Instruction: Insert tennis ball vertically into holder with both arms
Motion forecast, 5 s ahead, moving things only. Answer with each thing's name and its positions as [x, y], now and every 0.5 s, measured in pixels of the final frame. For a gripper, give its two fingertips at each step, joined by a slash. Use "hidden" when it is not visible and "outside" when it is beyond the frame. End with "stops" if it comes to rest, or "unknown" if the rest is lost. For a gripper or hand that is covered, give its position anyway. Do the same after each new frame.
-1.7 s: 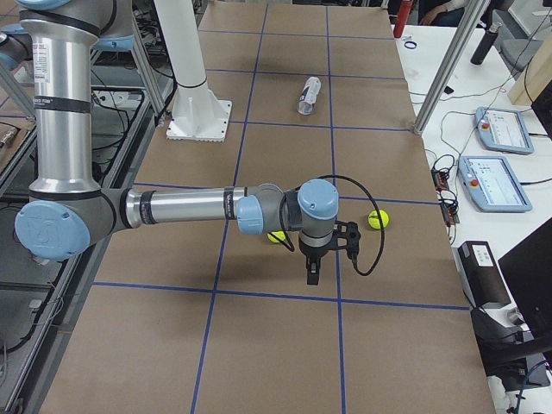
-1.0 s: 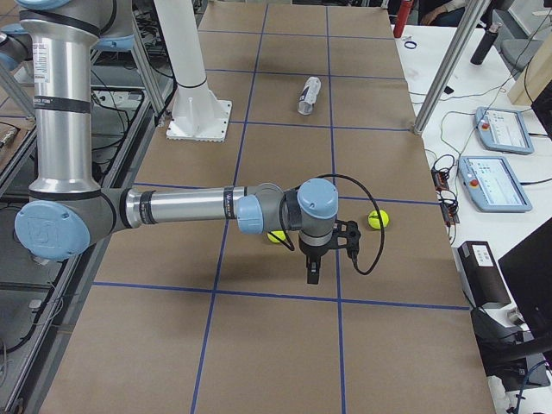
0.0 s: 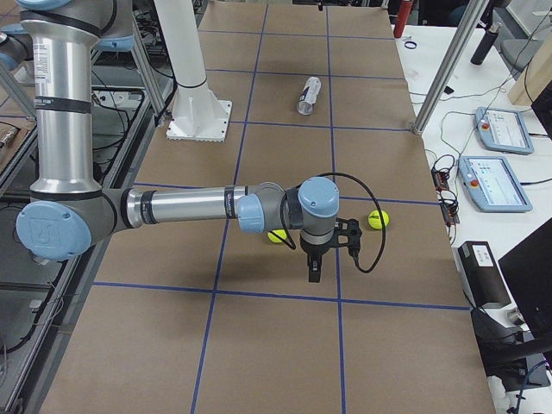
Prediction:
robot's left gripper: [331, 7]/[318, 13] [319, 48]/[301, 51] [320, 78]/[301, 80] [322, 94]/[303, 95] [319, 99]/[300, 100] [317, 102]/[298, 103] [316, 103]/[298, 104] [314, 105]/[296, 106] [313, 107]/[295, 107] [311, 108]/[295, 109] [313, 98]/[298, 100]

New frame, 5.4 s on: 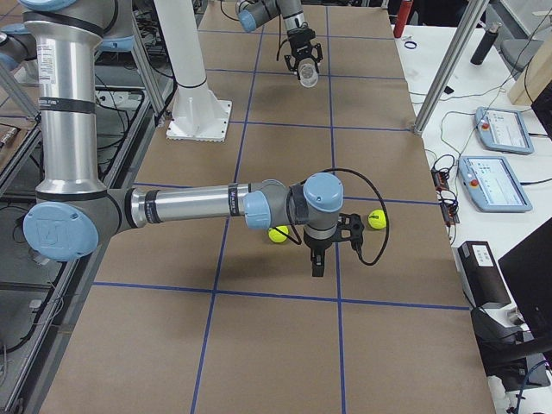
clear tennis ball can: [307, 72] [314, 77] [319, 82] [321, 86] [322, 91] [323, 95] stops
robot's left gripper: [316, 74]/[300, 80] [323, 61]/[308, 67] [332, 62]/[318, 66] [332, 70]/[319, 73] [331, 73]/[318, 75] [330, 74]/[318, 76] [330, 74]/[317, 77] [330, 74]/[315, 77] [329, 73]/[313, 75] [329, 62]/[312, 64] [331, 46]/[316, 50]
robot's right gripper: [316, 243]/[317, 272] [317, 242]/[318, 270] [317, 240]/[318, 268] [318, 238]/[319, 267] [318, 238]/[319, 267] [317, 239]/[318, 268] [317, 240]/[318, 268] [317, 240]/[318, 269] [319, 239]/[320, 267] [326, 229]/[329, 257] [337, 209]/[338, 237]

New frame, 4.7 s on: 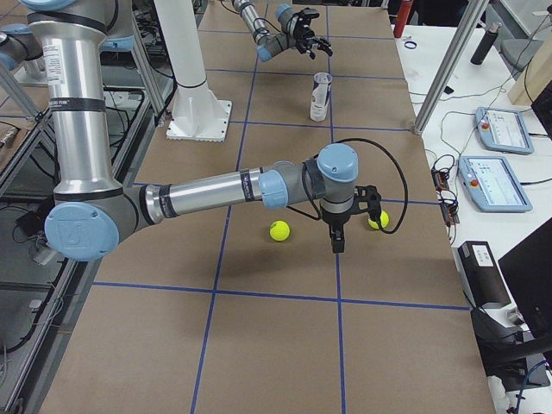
yellow tennis ball: [279, 230] [279, 230] [279, 229] [279, 229] [279, 229] [279, 229] [279, 229] [282, 224] [287, 214] [298, 197] [311, 177]
robot's left gripper: [330, 55]/[314, 58] [328, 46]/[314, 49] [324, 53]/[313, 54] [324, 55]/[313, 56] [324, 55]/[313, 56] [324, 56]/[313, 57] [324, 57]/[313, 58] [325, 57]/[314, 59] [326, 60]/[315, 61] [319, 72]/[306, 74] [313, 85]/[300, 89]
robot's right gripper: [333, 221]/[336, 249] [335, 205]/[335, 232] [325, 196]/[323, 220] [300, 202]/[299, 224] [290, 213]/[289, 234] [287, 216]/[288, 237] [282, 216]/[284, 237] [281, 220]/[282, 236] [287, 209]/[288, 224] [304, 186]/[306, 202] [314, 168]/[316, 185]

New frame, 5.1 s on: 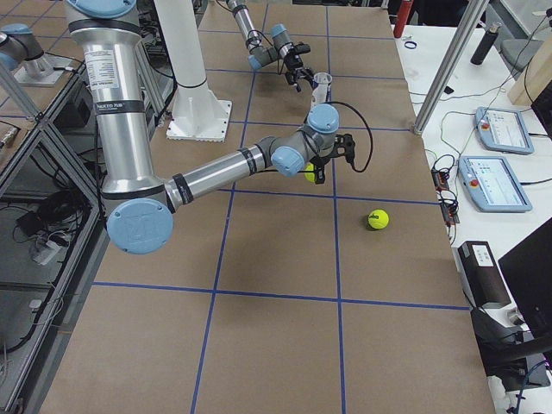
yellow tennis ball: [314, 173] [322, 154] [324, 145] [324, 143] [324, 142] [324, 142] [324, 142] [324, 142] [326, 136] [327, 115] [328, 89]
robot's left gripper: [313, 89]/[299, 92] [311, 95]/[298, 100] [314, 99]/[300, 104] [315, 98]/[302, 104] [318, 97]/[304, 103] [320, 96]/[307, 102] [322, 100]/[309, 106] [324, 99]/[311, 106] [325, 102]/[312, 109] stops
robot's right gripper: [316, 164]/[318, 180] [324, 146]/[324, 162] [327, 136]/[327, 153] [327, 135]/[327, 152] [327, 135]/[327, 151] [327, 135]/[326, 151] [327, 135]/[326, 152] [327, 135]/[327, 151] [328, 129]/[328, 145] [329, 115]/[328, 131] [329, 81]/[326, 98]

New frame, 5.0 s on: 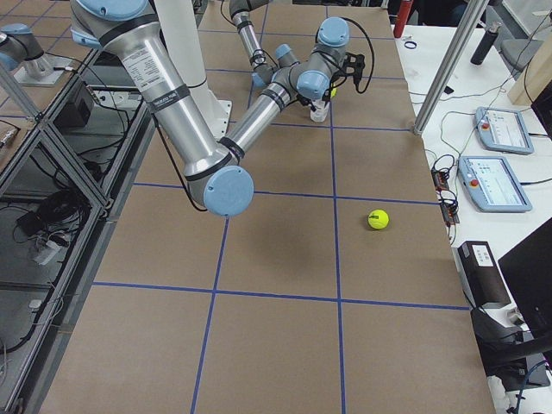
yellow tennis ball: [328, 90] [326, 66] [331, 62] [334, 63] [335, 65] [333, 74] [330, 84] [328, 92] [327, 94] stops
robot's right gripper: [329, 83]/[326, 99] [327, 58]/[325, 74] [333, 57]/[331, 72] [338, 57]/[336, 71] [338, 60]/[336, 73] [337, 64]/[335, 77] [337, 60]/[334, 78] [336, 59]/[333, 77] [360, 88]/[361, 107] [377, 139]/[384, 158] [385, 181]/[396, 200]

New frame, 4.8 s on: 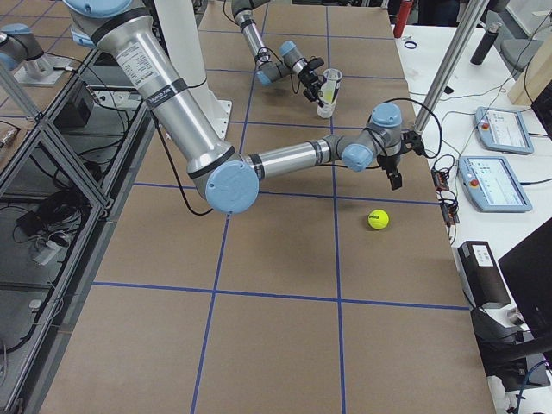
yellow tennis ball: [378, 219] [378, 219] [378, 219] [378, 219] [386, 203] [392, 175] [377, 96] [361, 85] [344, 73] [330, 64] [330, 71]
robot's right gripper: [385, 170]/[395, 189] [382, 197]/[394, 215] [377, 208]/[389, 225] [373, 212]/[385, 228] [376, 211]/[384, 223] [392, 174]/[400, 187] [375, 91]/[376, 105] [342, 52]/[340, 66] [330, 55]/[329, 68] [329, 60]/[328, 73] [330, 63]/[329, 76]

